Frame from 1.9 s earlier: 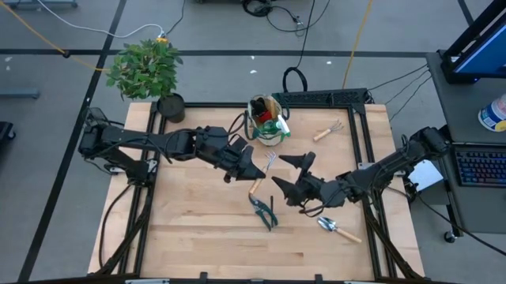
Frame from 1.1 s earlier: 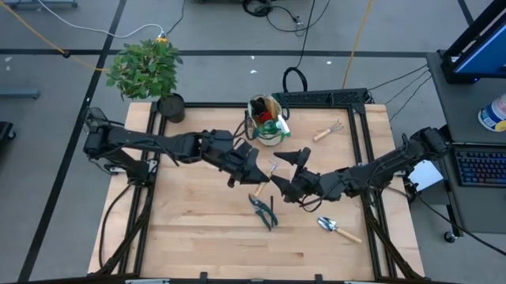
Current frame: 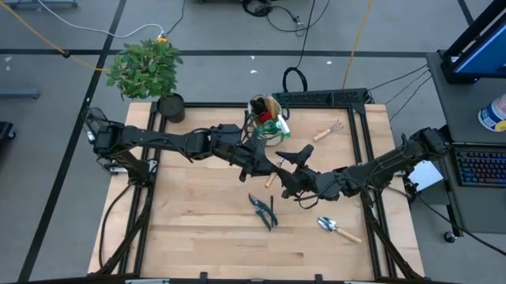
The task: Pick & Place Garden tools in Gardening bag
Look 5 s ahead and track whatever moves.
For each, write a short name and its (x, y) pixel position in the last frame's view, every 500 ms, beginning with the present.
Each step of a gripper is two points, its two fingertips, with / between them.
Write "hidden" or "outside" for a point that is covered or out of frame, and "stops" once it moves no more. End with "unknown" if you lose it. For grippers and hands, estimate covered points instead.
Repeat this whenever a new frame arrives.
wooden-handled hand fork: (276, 170) (276, 166) (281, 159) (279, 145) (277, 130) (272, 121) (263, 115) (261, 113) (261, 115) stops
robot's left gripper: (277, 173)/(279, 172) (277, 170)/(279, 168) (278, 161)/(282, 157) (274, 136)/(279, 134) (260, 121)/(261, 130) (246, 134)/(251, 147) (244, 140)/(251, 152) stops
robot's right gripper: (272, 164)/(276, 153) (272, 164)/(274, 159) (276, 158)/(277, 156) (277, 155)/(278, 153) (269, 133)/(270, 131) (264, 106)/(265, 104) (256, 109)/(257, 107) (261, 112)/(263, 110) (265, 111)/(267, 108) (262, 112)/(267, 105) (262, 108)/(269, 99)

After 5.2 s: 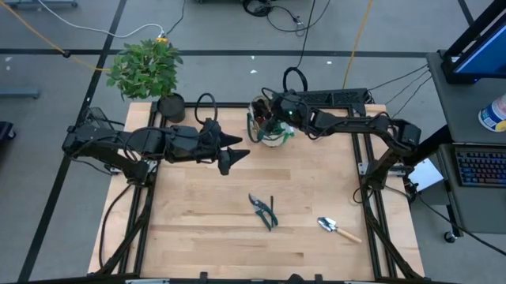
robot's left gripper: (243, 139)/(250, 150) (243, 139)/(250, 150) (243, 139)/(249, 151) (243, 139)/(249, 151) (243, 141)/(249, 154) (243, 143)/(250, 158) stops
robot's right gripper: (263, 108)/(268, 101) (265, 107)/(266, 106) (266, 111)/(267, 109) (264, 110)/(269, 103) (285, 108)/(292, 97) (315, 133)/(318, 121) (326, 146)/(326, 135) (321, 148)/(320, 137) (319, 146)/(318, 136) stops

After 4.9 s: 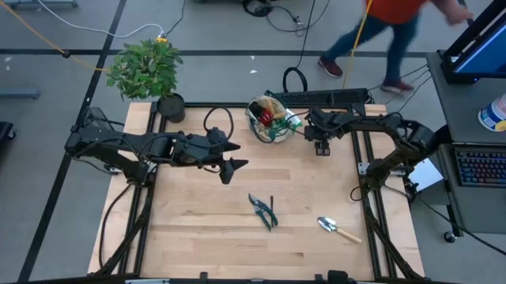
wooden-handled hand rake: hidden hidden (335, 147) (310, 130) (284, 113) (273, 109) (264, 107) (261, 111) (260, 114) stops
robot's left gripper: (241, 146)/(248, 160) (242, 150)/(248, 164) (242, 157)/(247, 172) (242, 157)/(248, 173) (244, 157)/(249, 172) (244, 157)/(249, 173) (244, 157)/(249, 173) (244, 157)/(249, 173) (244, 157)/(249, 173) (243, 163)/(247, 180) (242, 172)/(244, 189)
robot's right gripper: (318, 143)/(318, 134) (319, 145)/(319, 141) (321, 147)/(321, 145) (311, 148)/(312, 146) (291, 101)/(292, 100) (274, 88)/(275, 87) (263, 98)/(264, 96) (263, 106)/(265, 102) (262, 109)/(267, 101) (269, 134)/(271, 122) (311, 193)/(309, 181)

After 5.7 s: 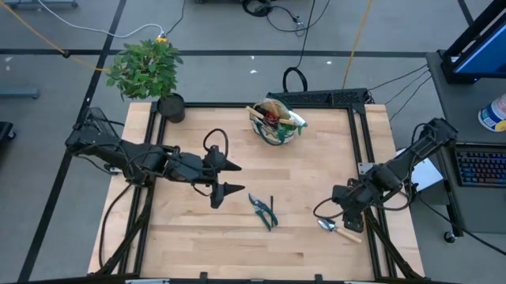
wooden-handled trowel: (339, 230) (339, 230) (339, 230) (339, 230) (339, 229) (328, 220) (300, 199) (272, 183) (269, 185) stops
robot's left gripper: (242, 169)/(245, 187) (242, 169)/(245, 187) (242, 167)/(245, 185) (242, 162)/(246, 180) (242, 163)/(246, 180) (244, 166)/(248, 182) (250, 172)/(252, 186) (260, 181)/(263, 190) (268, 178)/(270, 187) (268, 180)/(271, 188) (269, 176)/(272, 182)
robot's right gripper: (344, 220)/(345, 210) (345, 227)/(346, 217) (351, 240)/(353, 232) (349, 240)/(352, 231) (354, 235)/(355, 230) (341, 227)/(342, 225) (303, 192)/(303, 190) (277, 166)/(276, 165) (272, 168)/(271, 167) (268, 169)/(267, 168) (266, 167)/(265, 167)

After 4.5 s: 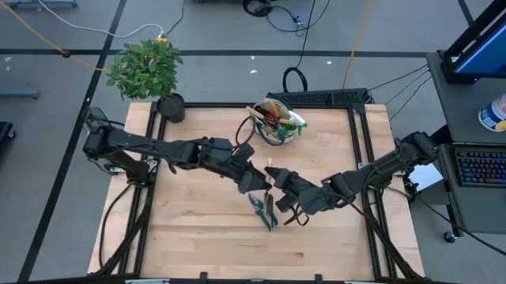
wooden-handled trowel: (268, 187) (265, 186) (262, 184) (259, 175) (263, 141) (271, 104) (275, 109) (272, 115) (269, 121) (265, 124) (263, 124)
robot's left gripper: (268, 180)/(271, 188) (269, 176)/(272, 182) (269, 176)/(270, 177) (259, 172)/(261, 173) (272, 125)/(273, 128) (274, 91)/(275, 94) (277, 100)/(279, 102) (275, 102)/(277, 103) (272, 102)/(278, 108) (268, 135)/(270, 149) (262, 184)/(260, 200)
robot's right gripper: (268, 169)/(267, 168) (266, 167)/(265, 167) (267, 166)/(266, 166) (278, 156)/(278, 150) (300, 149)/(308, 140) (299, 165)/(305, 154) (299, 169)/(304, 158) (300, 169)/(305, 158) (300, 169)/(305, 158) (300, 169)/(305, 158) (299, 175)/(303, 163)

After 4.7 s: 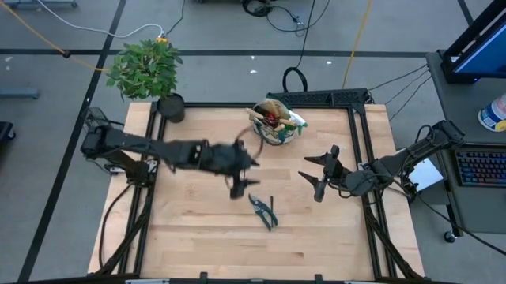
green pruning shears: (263, 212) (263, 212) (263, 212) (263, 212) (263, 209) (267, 180) (277, 115) (279, 102) (279, 108) (277, 115) (281, 118)
robot's left gripper: (260, 163)/(261, 179) (272, 192)/(269, 208) (278, 206)/(272, 221) (279, 208)/(273, 221) (272, 213)/(271, 215) (280, 180)/(281, 183) (284, 101)/(285, 103) (284, 87)/(286, 89) (282, 94)/(283, 96) (284, 105)/(285, 108) (284, 99)/(287, 108)
robot's right gripper: (299, 171)/(304, 159) (298, 180)/(301, 168) (306, 184)/(308, 173) stops

